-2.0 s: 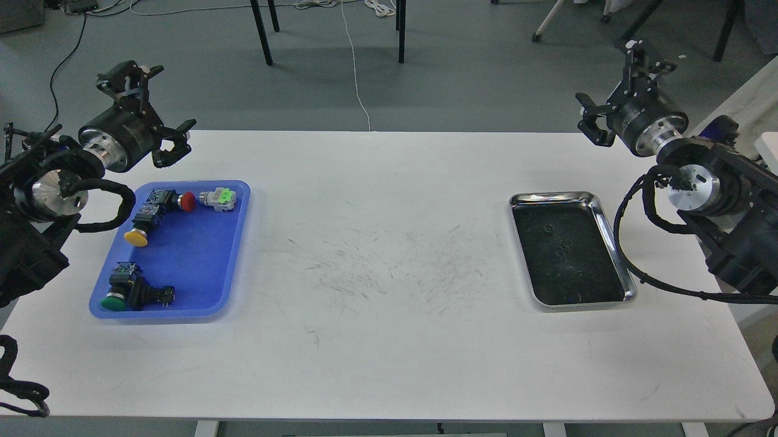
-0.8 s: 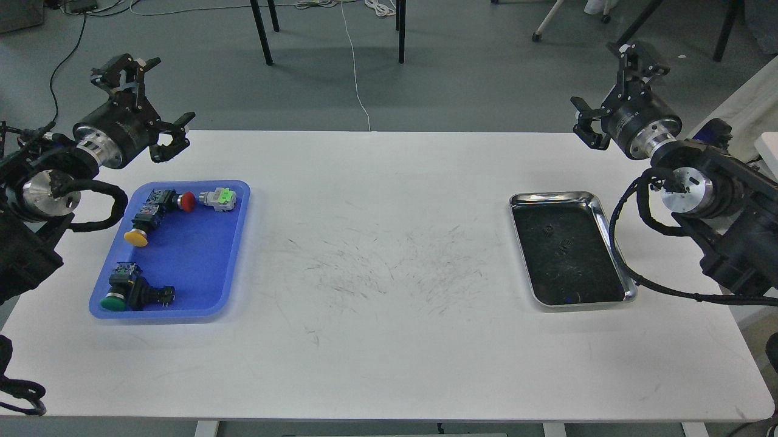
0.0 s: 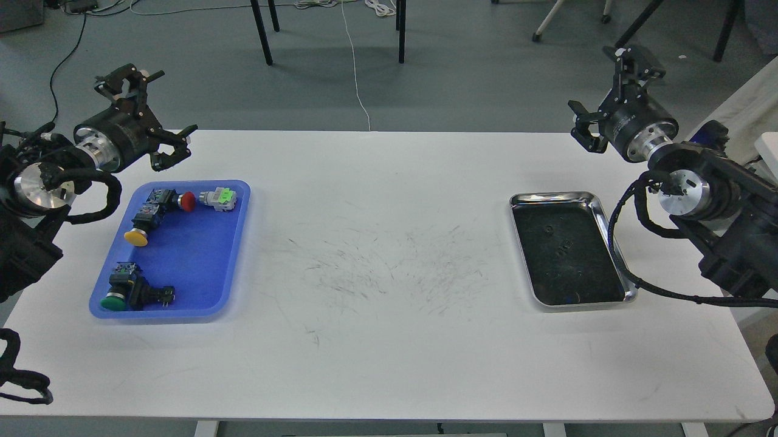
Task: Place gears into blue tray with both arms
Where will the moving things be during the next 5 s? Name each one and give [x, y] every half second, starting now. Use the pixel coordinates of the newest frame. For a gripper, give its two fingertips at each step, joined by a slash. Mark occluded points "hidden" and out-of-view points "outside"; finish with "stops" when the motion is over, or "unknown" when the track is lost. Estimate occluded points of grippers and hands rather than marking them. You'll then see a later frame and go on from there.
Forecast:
robot's left gripper: [162, 76]/[194, 124] [153, 58]/[185, 107] [153, 61]/[184, 109] [142, 60]/[173, 108] [144, 59]/[174, 108] [144, 57]/[174, 106] [138, 53]/[169, 103] [129, 51]/[160, 100] [126, 52]/[157, 102] [124, 55]/[155, 104] [129, 58]/[160, 107]
robot's right gripper: [609, 51]/[576, 100] [608, 50]/[576, 99] [610, 51]/[577, 100] [609, 53]/[577, 102] [606, 58]/[576, 107] [602, 65]/[592, 116] [557, 75]/[581, 114] [515, 124]/[556, 136] [503, 188]/[542, 173] [519, 224]/[551, 201] [558, 250]/[586, 225]

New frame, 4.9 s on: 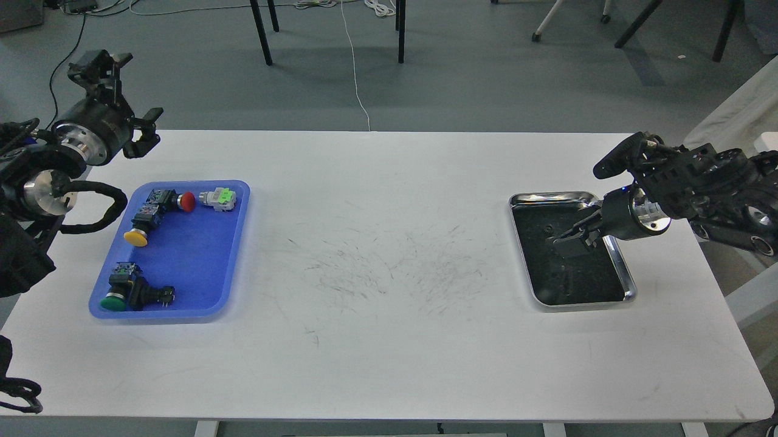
small black gear: [564, 249] [564, 249] [564, 249] [564, 249] [564, 249] [565, 246] [551, 224] [484, 155] [366, 146] [341, 177] [349, 228]
robot's left gripper: [129, 58]/[160, 107] [126, 58]/[157, 107] [127, 59]/[157, 108] [125, 62]/[156, 111] [125, 62]/[156, 111] [126, 62]/[157, 111] [125, 63]/[156, 111] [123, 65]/[154, 114] [88, 58]/[122, 108] [57, 47]/[93, 99] [46, 36]/[83, 90]
robot's right gripper: [556, 249]/[585, 223] [567, 252]/[592, 230] [567, 254]/[588, 236] [563, 251]/[580, 236] [565, 253]/[579, 240] [571, 249]/[577, 244] [558, 239]/[558, 238] [489, 154]/[489, 153] [372, 137]/[373, 137] [345, 183]/[346, 182] [354, 231]/[354, 230]

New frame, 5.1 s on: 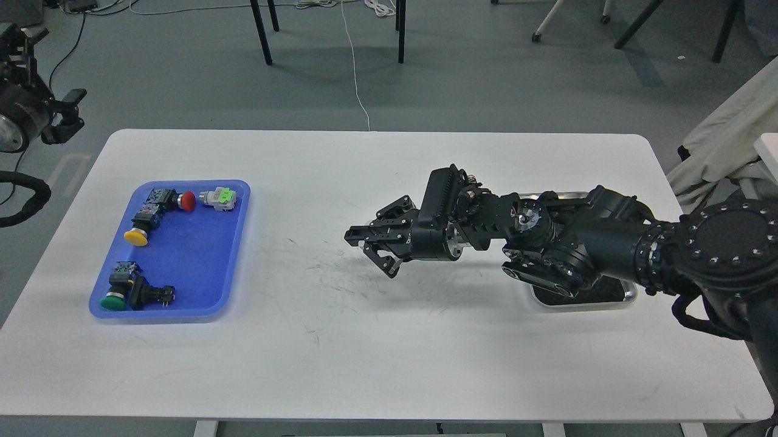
small black gear: [350, 237] [355, 261] [359, 245] [350, 212] [346, 241] [343, 269] [351, 291] [339, 308] [350, 315] stops
robot's left gripper: [44, 33]/[81, 88] [30, 23]/[67, 80] [20, 16]/[57, 75] [12, 15]/[50, 74] outside/[37, 69] outside/[24, 62] outside/[23, 61] outside/[20, 60] outside/[14, 73] [91, 29]/[94, 82] [194, 86]/[171, 118]
robot's right gripper: [355, 239]/[355, 239] [356, 269]/[356, 269] [378, 254]/[378, 254] [339, 215]/[339, 215] [325, 249]/[325, 249] [343, 269]/[343, 268] [353, 294]/[355, 293] [346, 301]/[363, 287] [332, 172]/[358, 170] [350, 20]/[371, 45] outside

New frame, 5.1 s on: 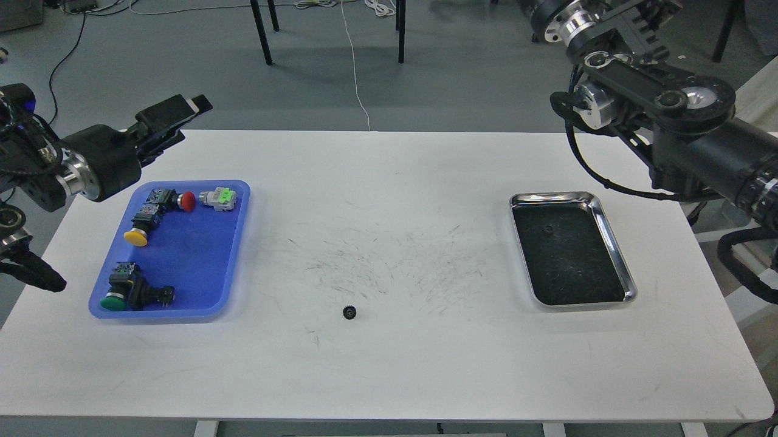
robot's left gripper: [208, 102]/[185, 132] [141, 54]/[140, 100] [172, 79]/[171, 120] [228, 196]/[195, 197] [275, 286]/[247, 254] [331, 323]/[311, 285] [365, 327]/[349, 295] [365, 340]/[353, 307] [362, 328]/[350, 296] [353, 327]/[346, 308] [353, 324]/[348, 308]
robot's right gripper: outside outside outside outside outside outside outside outside outside outside/[537, 1] outside/[535, 7]

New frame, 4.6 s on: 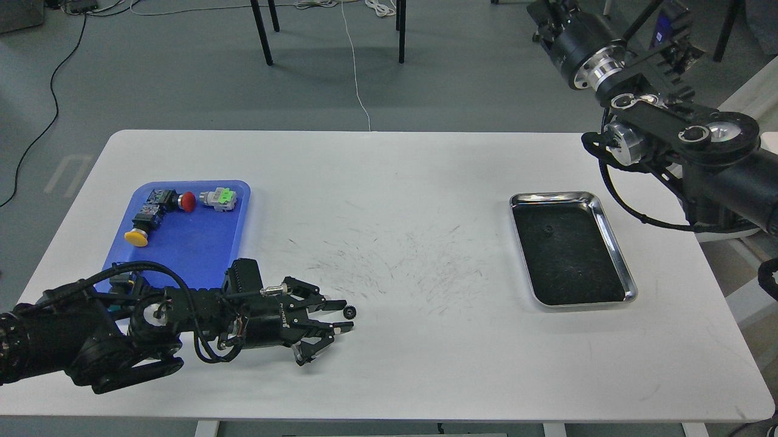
small black gear: [349, 312] [349, 314] [350, 316] [350, 318] [279, 258] [214, 210] [192, 212] [189, 222] stops
robot's left gripper: [353, 326]/[347, 310] [354, 323]/[348, 307] [362, 322]/[359, 314] [356, 323]/[355, 319] [306, 247]/[304, 244] [215, 205]/[212, 203] [201, 208]/[197, 207] [198, 222]/[194, 221] [195, 220]/[191, 219] [202, 222]/[185, 218] [195, 214]/[170, 211]
robot's right gripper: outside/[534, 4] outside/[535, 7] outside/[537, 14] outside/[534, 15] outside/[533, 17] outside/[558, 45] [594, 51]/[572, 98] [592, 66]/[567, 112] stops

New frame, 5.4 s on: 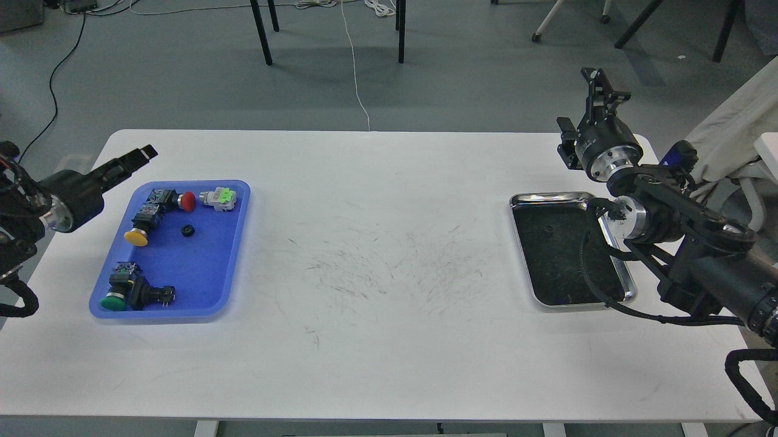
robot's left gripper: [157, 157]/[139, 167] [105, 63]/[104, 86] [36, 17]/[81, 69] [67, 24]/[112, 75] [114, 46]/[152, 96] [114, 51]/[152, 100] [109, 50]/[147, 100] [105, 50]/[143, 99] [101, 52]/[139, 101] stops
robot's right gripper: [588, 71]/[564, 116] [587, 70]/[564, 115] [611, 75]/[587, 122] [636, 86]/[613, 133] [631, 133]/[638, 176] [605, 165]/[642, 193] [580, 160]/[630, 160] [531, 196]/[568, 181] [533, 224]/[560, 212] [529, 234]/[550, 224] [530, 238]/[548, 229]

